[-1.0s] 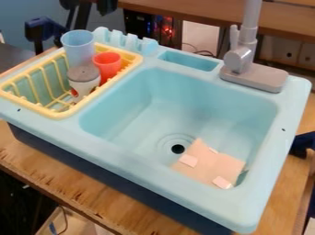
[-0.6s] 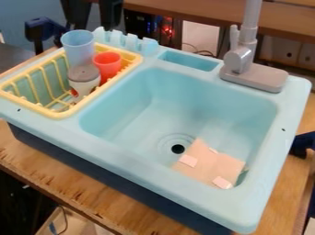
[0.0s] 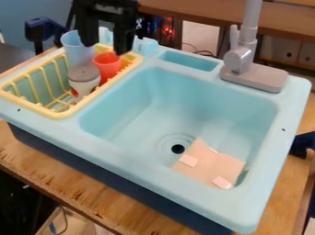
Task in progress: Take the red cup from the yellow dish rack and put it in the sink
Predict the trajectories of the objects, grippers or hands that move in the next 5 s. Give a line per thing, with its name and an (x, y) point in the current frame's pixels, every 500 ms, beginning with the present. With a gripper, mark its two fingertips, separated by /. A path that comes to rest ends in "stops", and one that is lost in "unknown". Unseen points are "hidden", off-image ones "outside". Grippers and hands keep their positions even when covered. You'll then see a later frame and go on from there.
red cup: (108, 72) (108, 72) (108, 72) (107, 72) (105, 72) (105, 62) (113, 33) (133, 54) (158, 89) (168, 102) (172, 104)
black robot gripper: (89, 46)/(122, 54) (101, 60)/(132, 70) (105, 63)/(135, 73) (105, 64)/(126, 68) (103, 60)/(114, 63) (107, 51)/(113, 54) (116, 22)/(122, 26) (136, 43)/(142, 47) (161, 80)/(167, 84) (172, 91)/(182, 97) (177, 89)/(195, 98)

